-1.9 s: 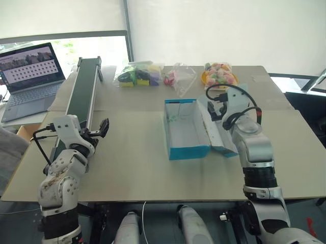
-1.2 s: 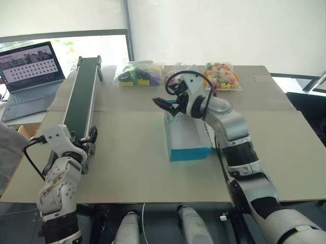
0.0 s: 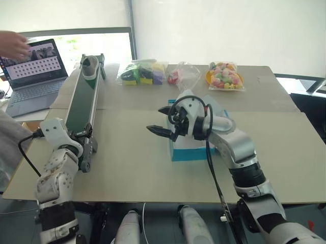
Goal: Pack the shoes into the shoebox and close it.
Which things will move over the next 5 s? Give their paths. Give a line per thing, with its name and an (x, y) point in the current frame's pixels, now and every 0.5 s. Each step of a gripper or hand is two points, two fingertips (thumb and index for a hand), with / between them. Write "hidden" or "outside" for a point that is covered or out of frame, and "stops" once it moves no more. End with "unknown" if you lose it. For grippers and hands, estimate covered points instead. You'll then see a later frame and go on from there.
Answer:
grey shoe with white sole: (90, 68) (86, 80) (83, 95) (78, 112) (79, 113) (112, 93) (135, 100) (145, 97) (145, 97) (146, 98) (178, 97)
left gripper: (61, 125)/(89, 123) (63, 123)/(91, 122) (62, 123)/(89, 124) (64, 125)/(88, 126) (74, 122)/(87, 124) (103, 111)/(119, 109) (125, 116)/(139, 116) (134, 115)/(148, 115) (134, 116)/(148, 116) (134, 116)/(149, 116) (138, 118)/(155, 124)
right gripper: (146, 127)/(158, 110) (146, 125)/(159, 109) (147, 124)/(160, 110) (147, 124)/(161, 110) (148, 117)/(163, 104) (152, 95)/(165, 95) (152, 98)/(160, 100) (148, 104)/(158, 112) (148, 101)/(157, 106) (149, 98)/(156, 101) (181, 96)/(186, 98)
human hand: (24, 59)/(30, 53) outside outside outside outside outside outside (4, 101)/(8, 94) outside outside outside

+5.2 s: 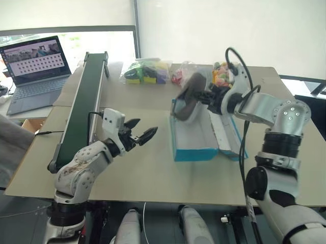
grey shoe with white sole: (191, 97) (203, 129) (200, 134) (200, 134) (199, 134) (199, 134) (199, 134) (199, 134) (201, 134) (199, 134) (197, 133)
grey shoe with white sole: hidden hidden (32, 73) (94, 55) (92, 66) (89, 79) (85, 96) (81, 112) (87, 108) (117, 97) (146, 97)
left gripper: (140, 119)/(157, 127) (146, 123)/(163, 132) (147, 125)/(164, 133) (105, 115)/(128, 116) (76, 120)/(105, 120) (69, 125)/(96, 125) (70, 125)/(95, 126) (71, 126)/(93, 128) (82, 123)/(98, 123) (111, 116)/(126, 114) (137, 116)/(151, 116)
right gripper: (194, 95)/(198, 98) (200, 124)/(204, 123) (195, 121)/(200, 119) (162, 101)/(174, 91) (141, 137)/(153, 122) (137, 146)/(148, 128) (136, 144)/(147, 128) (135, 143)/(147, 127) (136, 141)/(148, 125) (144, 113)/(154, 110) (152, 86)/(159, 96)
human hand: outside outside (46, 78)/(50, 72) (88, 61)/(92, 59) (41, 86)/(46, 80) outside outside outside outside outside outside

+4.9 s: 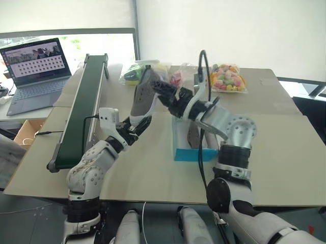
grey shoe with white sole: (197, 133) (197, 133) (199, 134) (199, 134) (199, 134) (200, 134) (202, 133) (202, 133) (203, 132) (204, 131) (206, 130)
grey shoe with white sole: (146, 97) (146, 97) (146, 98) (147, 95) (193, 89) (191, 128) (188, 127) (190, 127) (191, 127) (191, 127) (194, 126)
blue shoebox with hinged lid: (206, 130) (206, 130) (208, 130) (208, 130) (208, 130) (209, 130) (211, 129) (211, 129) (211, 128) (212, 128) (214, 127)
left gripper: (137, 116)/(151, 116) (137, 116)/(151, 116) (137, 117)/(151, 117) (135, 115)/(155, 118) (141, 124)/(158, 132) (144, 126)/(161, 135) (144, 128)/(162, 136) (150, 129)/(166, 139) (153, 128)/(168, 139) (156, 128)/(171, 139) (159, 128)/(173, 140)
right gripper: (151, 84)/(157, 94) (154, 95)/(164, 107) (147, 91)/(155, 100) (149, 91)/(155, 96) (193, 85)/(198, 87) (191, 125)/(196, 123) (182, 121)/(188, 118) (200, 98)/(206, 101) (208, 114)/(214, 115) (216, 130)/(221, 130) (228, 142)/(233, 139)

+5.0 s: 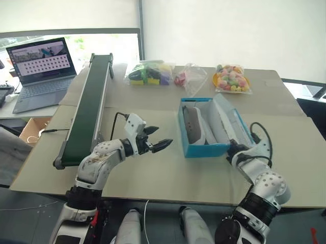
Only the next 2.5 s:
grey shoe with white sole: (206, 130) (208, 127) (210, 125) (195, 110) hidden hidden
grey shoe with white sole: (194, 126) (195, 124) (197, 123) (183, 109) hidden hidden
blue shoebox with hinged lid: (214, 127) (212, 123) (213, 119) (208, 97) (198, 110) (189, 124)
left gripper: (159, 128)/(173, 140) (157, 126)/(171, 138) (155, 125)/(169, 137) (154, 123)/(168, 134) (152, 123)/(166, 134) (149, 124)/(164, 135)
right gripper: (228, 142)/(233, 139) (233, 135)/(239, 131) (238, 126)/(245, 120) (222, 99)/(228, 93) (196, 113)/(198, 105) (169, 128)/(167, 117)

